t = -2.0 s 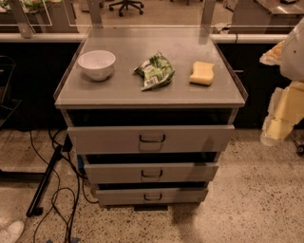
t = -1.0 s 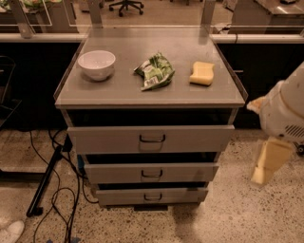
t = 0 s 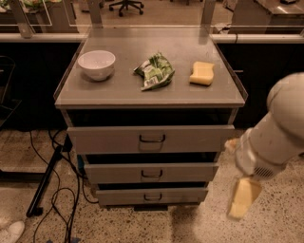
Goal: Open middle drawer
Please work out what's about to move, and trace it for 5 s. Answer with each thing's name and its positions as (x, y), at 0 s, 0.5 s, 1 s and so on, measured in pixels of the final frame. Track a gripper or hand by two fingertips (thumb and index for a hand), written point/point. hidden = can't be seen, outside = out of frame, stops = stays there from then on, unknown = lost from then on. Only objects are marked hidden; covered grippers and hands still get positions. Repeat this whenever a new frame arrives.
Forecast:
robot gripper: (233, 218)/(226, 144) (221, 226)/(216, 156) (208, 234)/(205, 167) (189, 223)/(192, 166) (185, 224)/(190, 168) (180, 221)/(186, 170) (178, 215)/(186, 169) (180, 207)/(186, 166) (182, 199)/(187, 165) (180, 197)/(185, 164) (177, 199)/(182, 166)
human hand: outside outside outside outside outside outside outside outside (5, 210)/(0, 212) (7, 214)/(0, 216) (3, 219)/(0, 221)

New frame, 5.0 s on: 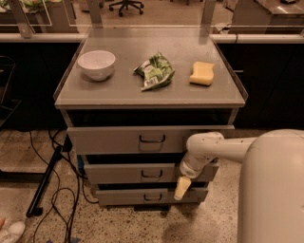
gray drawer with metal handle: (151, 169) (151, 173) (151, 177) (152, 180) (152, 181) (152, 181) (152, 181) (152, 182) (152, 182) (152, 185) (152, 192)
robot gripper: (177, 199)/(182, 166) (179, 208)/(185, 172) (182, 218)/(187, 178) (183, 221)/(188, 181) (181, 214)/(186, 178) (176, 212)/(181, 177) (176, 215)/(180, 179) (177, 218)/(181, 181) (178, 222)/(182, 182) (184, 227)/(188, 187) (201, 237)/(204, 198)

